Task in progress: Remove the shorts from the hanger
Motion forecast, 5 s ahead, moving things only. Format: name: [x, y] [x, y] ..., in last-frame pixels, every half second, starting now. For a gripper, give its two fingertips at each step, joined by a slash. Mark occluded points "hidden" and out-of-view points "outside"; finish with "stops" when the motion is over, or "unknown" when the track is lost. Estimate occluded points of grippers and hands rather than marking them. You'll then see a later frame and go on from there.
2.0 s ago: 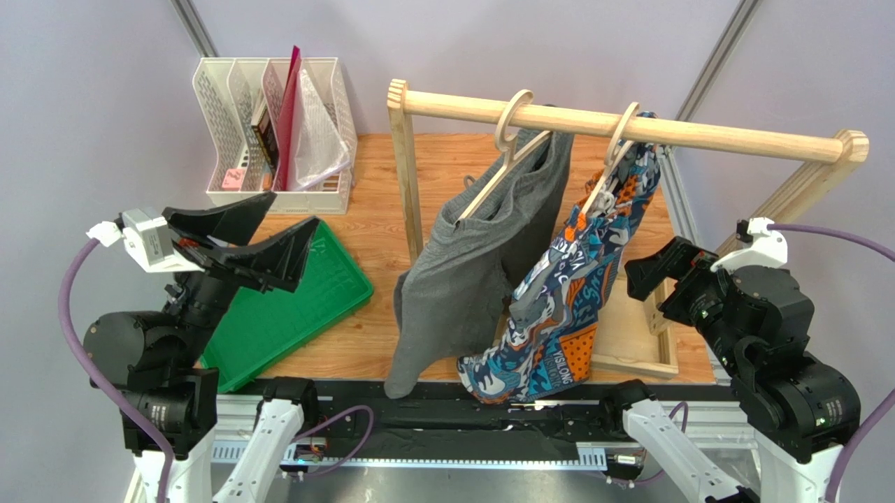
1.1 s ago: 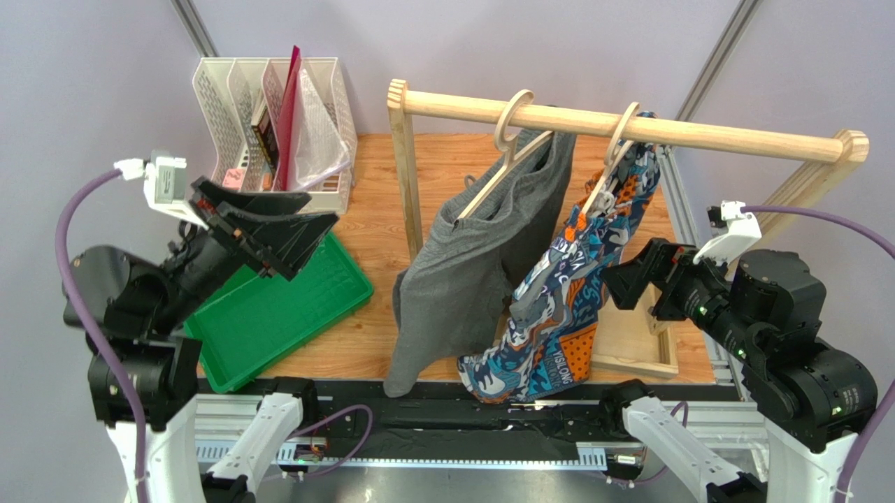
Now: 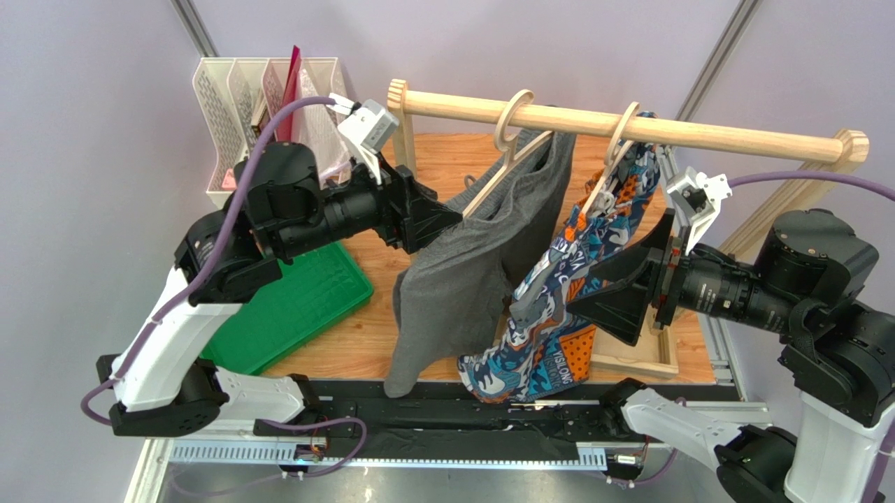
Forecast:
grey shorts: [475, 261] [475, 261] [475, 261] [471, 260] [452, 268] [420, 278] [411, 282] [411, 282] [410, 284] [409, 284] [419, 274]
wooden hanger: [503, 177] [503, 177] [503, 177] [503, 178] [482, 185] [445, 201] [435, 208] [435, 209] [435, 210] [437, 211] [444, 212]
robot's left gripper: [438, 195]/[463, 215] [453, 181]/[482, 201] [483, 188]/[502, 198] [488, 193]/[488, 193] [450, 191]/[450, 191] [405, 215]/[405, 215] [406, 227]/[406, 227] [407, 227]/[407, 227] [410, 232]/[410, 232] [382, 224]/[395, 238] [336, 234]/[351, 257]
robot's right gripper: [568, 298]/[587, 271] [592, 263]/[617, 242] [601, 242]/[626, 222] [545, 234]/[562, 216] [466, 275]/[495, 238] [454, 226]/[493, 196] [418, 196]/[458, 175] [404, 194]/[439, 176] [406, 188]/[416, 183] [414, 185]/[417, 183] [421, 180]/[425, 179]

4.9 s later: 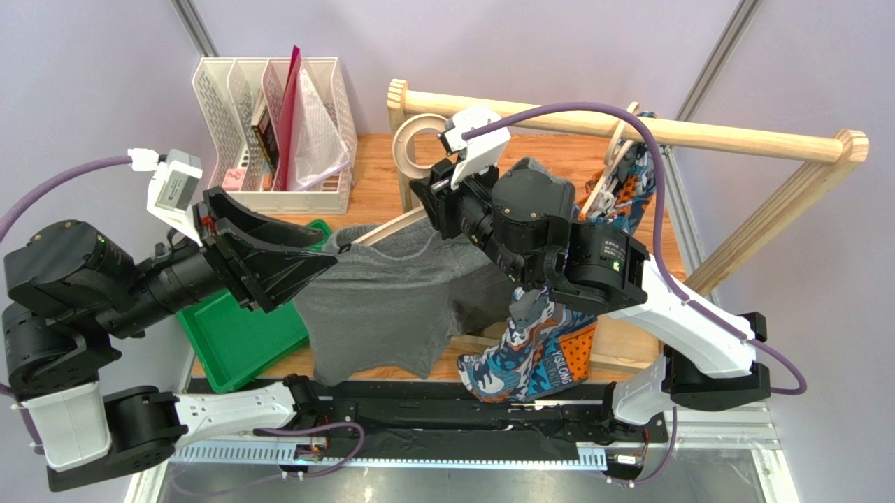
grey shorts: [418, 274] [421, 277] [420, 277] [421, 277] [418, 278] [408, 286] [411, 283] [396, 304] [382, 291] [276, 236] [192, 213]
wooden hanger: [443, 211] [446, 214] [446, 215] [447, 215] [449, 215] [455, 217] [455, 197] [405, 231] [430, 226] [460, 214] [467, 210]
robot's left gripper: [329, 232]/[342, 254] [356, 235]/[372, 250] [326, 245]/[344, 261] [333, 246]/[350, 259] [347, 241]/[350, 243] [304, 246]/[304, 246] [291, 246]/[291, 246] [335, 236]/[335, 236] [346, 208]/[346, 208] [191, 134]/[191, 134] [170, 68]/[170, 68]
robot's right gripper: [420, 181]/[424, 179] [422, 184]/[426, 182] [422, 186]/[426, 184] [423, 185]/[427, 184] [422, 187]/[425, 185] [442, 179]/[447, 178] [474, 148]/[477, 149] [424, 170]/[427, 171] [439, 162]/[441, 162] [508, 140]/[510, 140] [492, 146]/[495, 146]

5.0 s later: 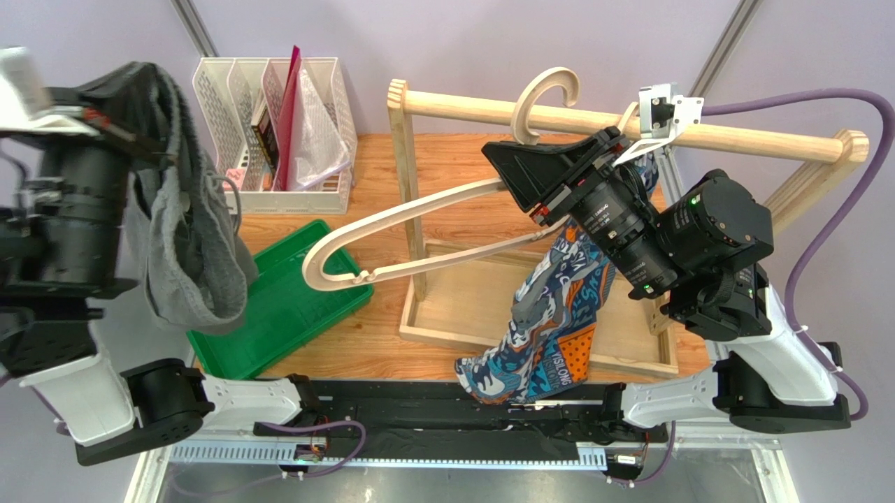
grey shorts: [186, 212] [272, 214] [279, 244] [248, 245] [284, 250] [286, 274] [280, 291] [278, 296] [273, 299] [268, 303] [266, 305]
wooden hanger: [467, 210] [465, 213] [469, 215] [457, 220] [450, 225] [456, 234] [456, 240] [427, 231] [400, 239] [400, 245] [405, 247]
robot's left gripper: [149, 65]/[149, 65] [198, 97]/[198, 97] [194, 147]/[194, 147] [170, 122]/[170, 122] [248, 158]/[248, 158] [202, 218]/[202, 218] [196, 275]/[196, 275] [181, 276]/[213, 251] [257, 221]/[289, 211] [294, 194]/[321, 203] [340, 231]/[349, 265]
robot's right gripper: [492, 146]/[495, 146] [486, 150]/[489, 149] [493, 150]/[496, 149] [479, 162]/[483, 160] [463, 168]/[467, 167] [467, 175]/[470, 174] [459, 187]/[462, 186] [433, 165]/[437, 163] [405, 178]/[408, 175] [386, 187]/[389, 184] [390, 201]/[394, 198]

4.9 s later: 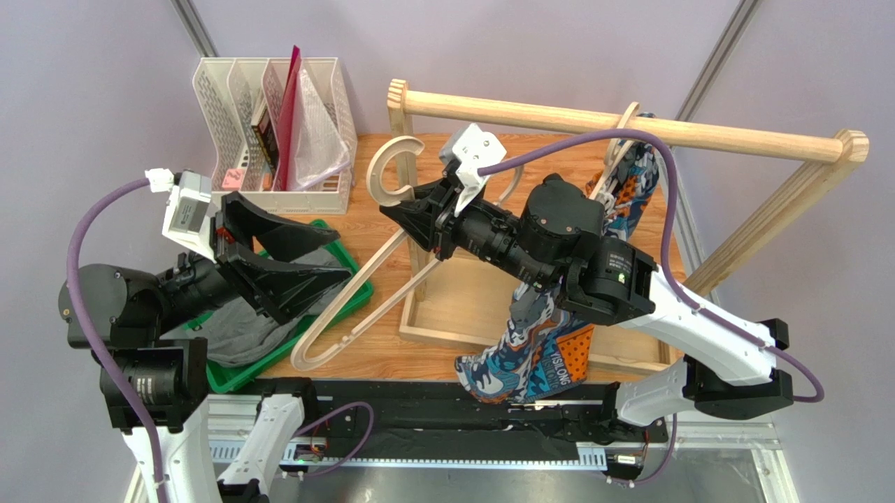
wooden hanger: [404, 249] [410, 238] [411, 224] [400, 220] [394, 208] [402, 188] [410, 185] [410, 184] [408, 186] [412, 191] [418, 188]
robot's left gripper: [336, 229]/[347, 263] [346, 234]/[353, 258] [344, 232]/[353, 251] [364, 241]/[364, 241] [343, 227]/[343, 227] [362, 212]/[362, 212] [384, 202]/[384, 202] [383, 201]/[383, 201] [362, 208]/[386, 219] [470, 185]/[488, 209] [548, 220]/[587, 258]
robot's right gripper: [388, 203]/[391, 199] [403, 185]/[407, 182] [399, 175]/[403, 172] [402, 177]/[406, 175] [407, 178]/[455, 157] [526, 166]/[562, 153] [569, 173]/[606, 166] [596, 178]/[637, 175] [559, 176]/[608, 175] [571, 172]/[620, 168] [592, 171]/[639, 169]

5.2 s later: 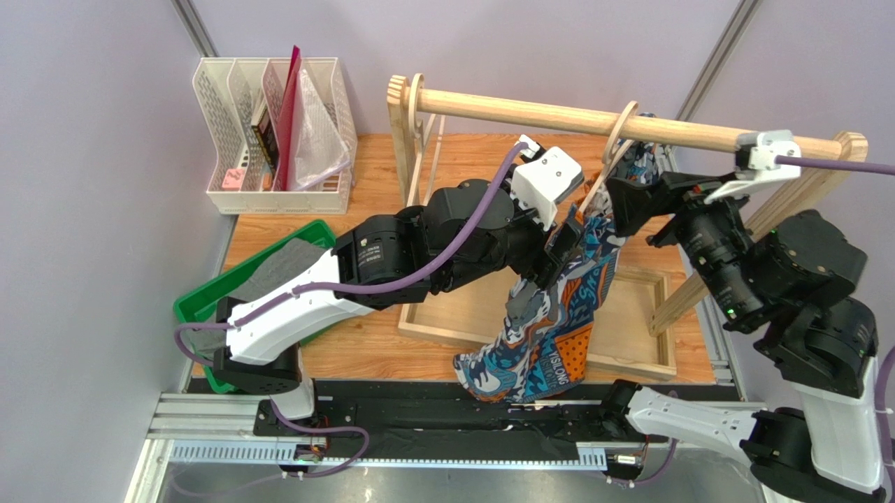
blue and orange patterned shorts: [564, 291] [561, 288] [564, 282] [541, 271] [523, 270] [520, 284] [523, 285] [536, 286] [536, 289] stops
wooden hanger: [610, 186] [608, 186] [613, 185] [584, 172] [578, 187] [580, 198] [587, 207] [594, 212] [593, 213] [596, 214] [604, 218]
robot's left gripper: [545, 216]/[582, 250] [549, 219]/[574, 239] [559, 228]/[559, 228] [516, 209]/[516, 209] [504, 222]/[504, 222] [506, 228]/[506, 228] [508, 232]/[508, 232] [513, 242]/[513, 242] [515, 243]/[515, 243] [506, 209]/[525, 238] [538, 216]/[552, 233]
robot's right gripper: [607, 176]/[653, 175] [604, 184]/[649, 182] [600, 191]/[642, 188] [596, 191]/[636, 185] [559, 195]/[596, 179] [548, 192]/[582, 176] [553, 191]/[586, 174] [556, 182]/[590, 166] [562, 178]/[563, 177] [566, 179]/[568, 178] [573, 181]/[575, 180]

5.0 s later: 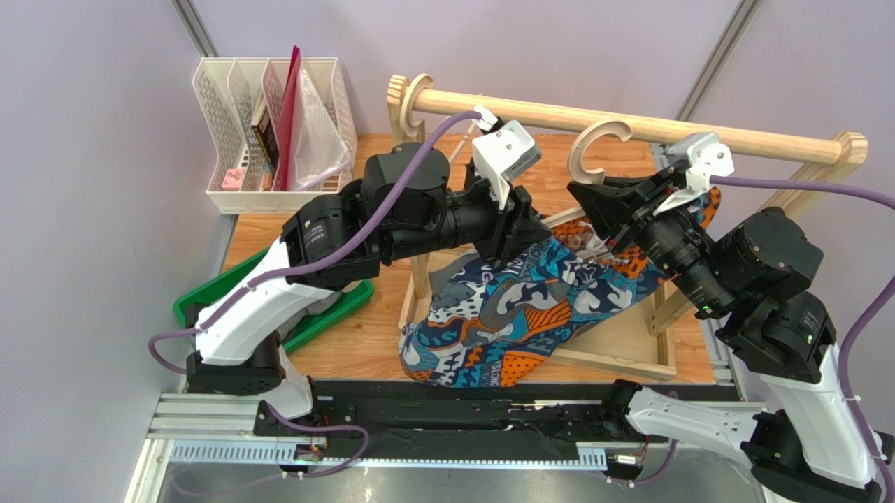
blue and orange patterned shorts: [538, 293] [538, 293] [538, 293] [538, 293] [548, 298] [548, 300] [539, 310] [517, 315] [486, 308] [469, 322] [459, 332]
wooden hanger: [604, 218] [602, 218] [601, 218] [601, 218] [627, 233] [634, 235] [615, 238] [589, 248] [594, 251] [536, 238] [552, 266]
robot's left gripper: [538, 216]/[552, 233] [528, 211]/[542, 229] [524, 212]/[537, 229] [539, 223]/[540, 223] [513, 227]/[513, 227] [490, 218]/[490, 218] [491, 231]/[491, 231] [474, 245]/[474, 245] [395, 271]/[395, 271] [401, 283]/[401, 283] [430, 287]/[430, 287]
robot's right gripper: [573, 181]/[575, 180] [572, 182]/[574, 181] [572, 182]/[573, 181] [572, 182]/[574, 181] [609, 189]/[611, 189] [661, 189]/[662, 189] [645, 191]/[645, 192] [613, 188]/[613, 188] [617, 184]/[617, 183] [552, 173]/[552, 173] [542, 176]/[541, 176]

